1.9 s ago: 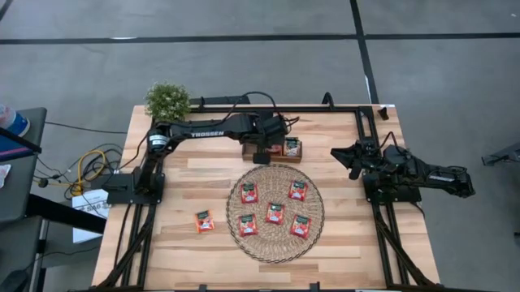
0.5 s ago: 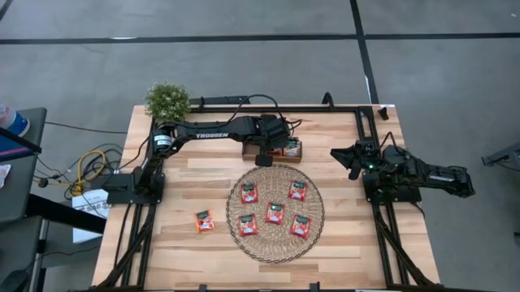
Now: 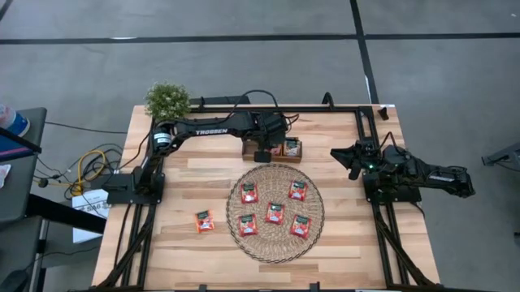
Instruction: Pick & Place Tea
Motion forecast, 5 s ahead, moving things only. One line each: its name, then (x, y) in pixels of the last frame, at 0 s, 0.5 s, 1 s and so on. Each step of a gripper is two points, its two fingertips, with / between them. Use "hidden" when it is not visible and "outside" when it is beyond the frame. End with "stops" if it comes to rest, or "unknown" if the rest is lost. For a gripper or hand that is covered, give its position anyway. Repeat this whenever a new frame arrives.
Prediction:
robot's left gripper: (271, 138)/(270, 142) (248, 156)/(248, 162) (223, 179)/(224, 186) (206, 194)/(208, 200) (205, 203)/(207, 210) (199, 207)/(201, 213) (202, 206)/(204, 213) (200, 208)/(201, 215) (200, 206)/(202, 213) (199, 204)/(201, 209) (201, 203)/(202, 206)

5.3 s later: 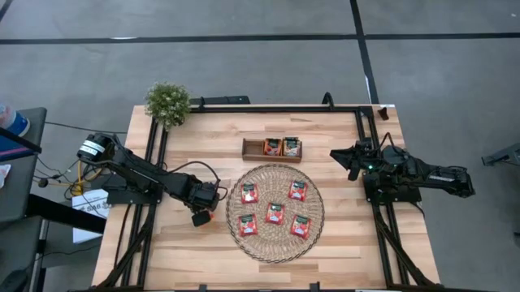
orange tea packet: (205, 213) (206, 213) (208, 210) (216, 189) (238, 173) (260, 158) (273, 148) stops
robot's left gripper: (202, 204)/(202, 204) (203, 205)/(203, 205) (204, 201)/(204, 201) (215, 184)/(215, 184) (234, 157)/(234, 157) (263, 141)/(263, 141) (270, 140)/(270, 140) (271, 139)/(271, 139) (271, 142)/(271, 142) (272, 145)/(272, 145) (271, 137)/(270, 143)

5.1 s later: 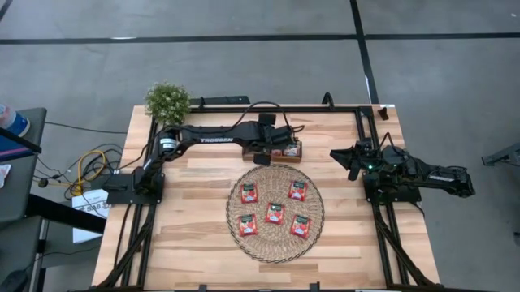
red tea packet: (249, 193) (249, 193) (249, 193) (249, 193) (249, 193) (249, 193) (250, 189) (254, 174) (255, 149) (255, 137) (254, 136)
robot's left gripper: (269, 134)/(268, 141) (255, 173)/(254, 180) (248, 177)/(249, 184) (249, 182)/(249, 189) (248, 182)/(248, 188) (247, 182)/(247, 188) (248, 185)/(248, 185) (250, 173)/(250, 173) (253, 145)/(253, 145) (253, 133)/(253, 133) (250, 135)/(250, 135)

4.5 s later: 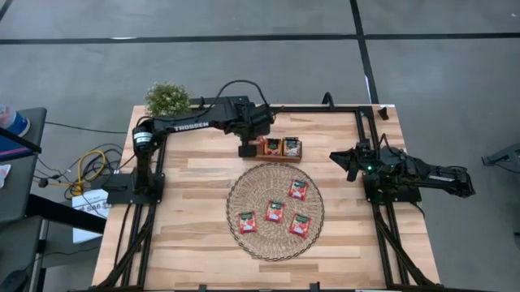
robot's left gripper: (253, 133)/(253, 133) (250, 135)/(250, 135) (250, 135)/(250, 135) (252, 138)/(252, 138) (253, 138)/(253, 138) (255, 137)/(255, 138) (250, 134)/(250, 140) (251, 168)/(250, 174) (242, 181)/(242, 187) (242, 189)/(242, 195) (249, 207)/(249, 214)

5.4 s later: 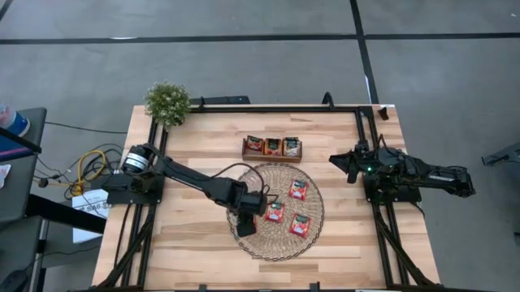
robot's left gripper: (250, 212)/(251, 218) (249, 209)/(250, 215) (246, 210)/(247, 216) (245, 210)/(246, 215) (245, 214)/(245, 214) (247, 209)/(247, 209) (254, 167)/(254, 167) (255, 132)/(255, 132) (257, 133)/(257, 133) (254, 135)/(254, 135) (255, 130)/(255, 130)

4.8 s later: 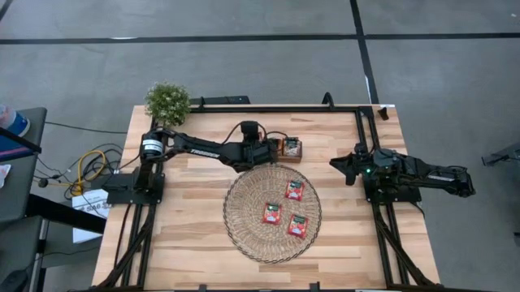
robot's left gripper: (255, 131)/(255, 131) (257, 131)/(257, 131) (257, 133)/(257, 133) (255, 132)/(255, 132) (255, 132)/(255, 132) (255, 132)/(255, 132) (255, 130)/(255, 134) (261, 137)/(262, 141) (267, 187)/(268, 192) (274, 202)/(274, 208) (280, 202)/(280, 207)

